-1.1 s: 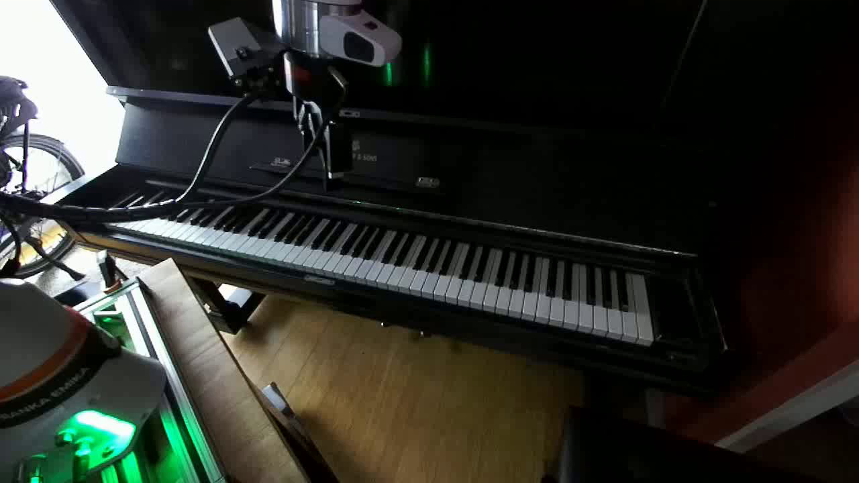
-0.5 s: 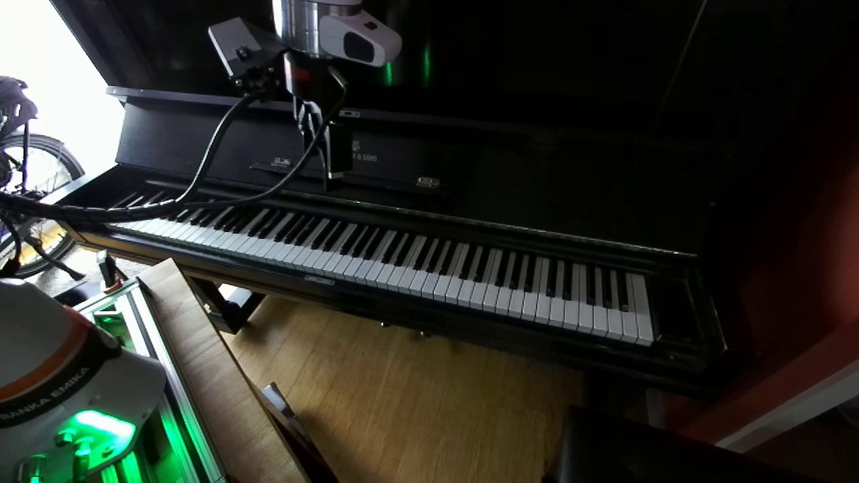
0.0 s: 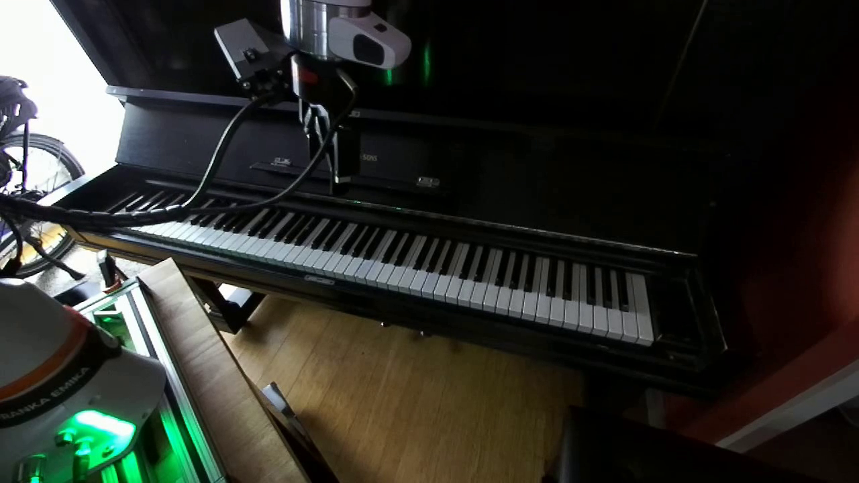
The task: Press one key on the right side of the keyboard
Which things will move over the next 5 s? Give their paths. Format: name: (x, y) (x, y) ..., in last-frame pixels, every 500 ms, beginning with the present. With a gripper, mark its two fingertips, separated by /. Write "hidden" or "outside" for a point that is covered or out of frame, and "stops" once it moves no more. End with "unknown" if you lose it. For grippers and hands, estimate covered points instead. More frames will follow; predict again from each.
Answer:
gripper: (341, 195)/(319, 162) (423, 240)/(378, 213) (471, 271)/(420, 242) (490, 284)/(440, 251) (569, 318)/(513, 283) (583, 318)/(529, 284) (586, 305)/(531, 277) (577, 308)/(545, 294) (566, 305)/(564, 305) (566, 311)/(565, 311) (569, 317)/(569, 317)

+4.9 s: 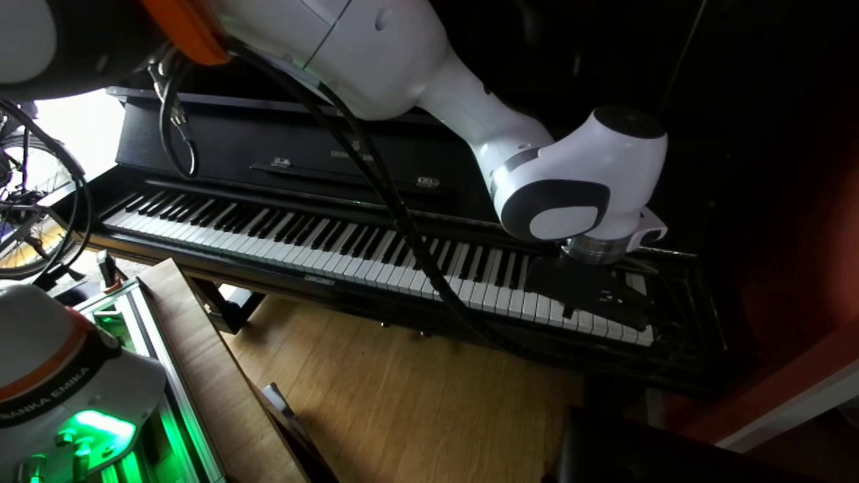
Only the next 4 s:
gripper: (569, 316)/(568, 316) (573, 321)/(572, 321) (572, 320)/(572, 320) (571, 319)/(570, 319) (573, 318)/(573, 318) (583, 305)/(583, 305) (586, 290)/(585, 290) (599, 275)/(573, 269) (606, 266)/(547, 251)

